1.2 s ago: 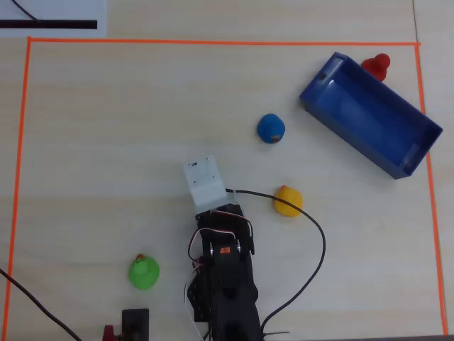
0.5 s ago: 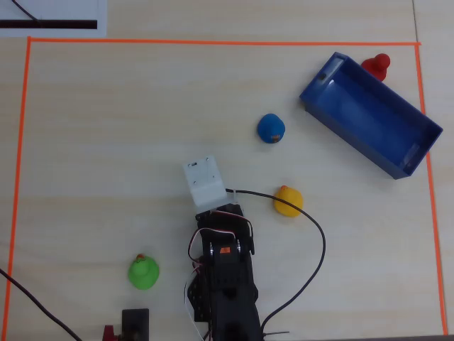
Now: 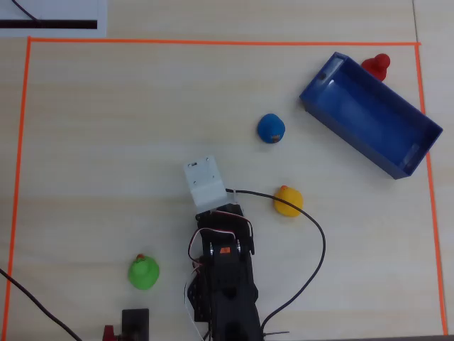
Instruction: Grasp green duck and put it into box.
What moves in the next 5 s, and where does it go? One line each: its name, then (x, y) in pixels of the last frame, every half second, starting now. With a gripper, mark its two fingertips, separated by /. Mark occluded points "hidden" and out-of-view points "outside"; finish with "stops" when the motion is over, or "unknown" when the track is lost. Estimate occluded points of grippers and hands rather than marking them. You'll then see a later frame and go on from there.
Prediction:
gripper: (220, 207)/(212, 209) (220, 207)/(212, 209) (220, 207)/(212, 209) (218, 207)/(217, 208) (200, 226)/(200, 226) (173, 252)/(162, 270) (147, 254)/(132, 283) (140, 242)/(122, 270) (149, 247)/(129, 272) (153, 251)/(136, 272) (154, 253)/(142, 266)

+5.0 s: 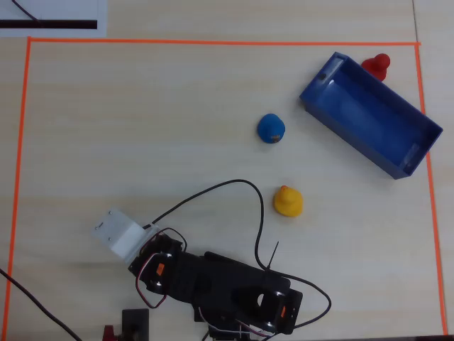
green rubber duck: hidden (152, 251) hidden (304, 74) (379, 97) (377, 106) (371, 113) stops
gripper: (154, 253)/(142, 266) (157, 241)/(152, 246) (174, 130)/(167, 132) (321, 71)/(314, 68) (385, 102)/(380, 97) (386, 102)/(381, 98) (381, 112)/(377, 108) (383, 117)/(371, 108) (355, 75)/(354, 74) (220, 169)/(220, 169) (221, 210)/(221, 210)

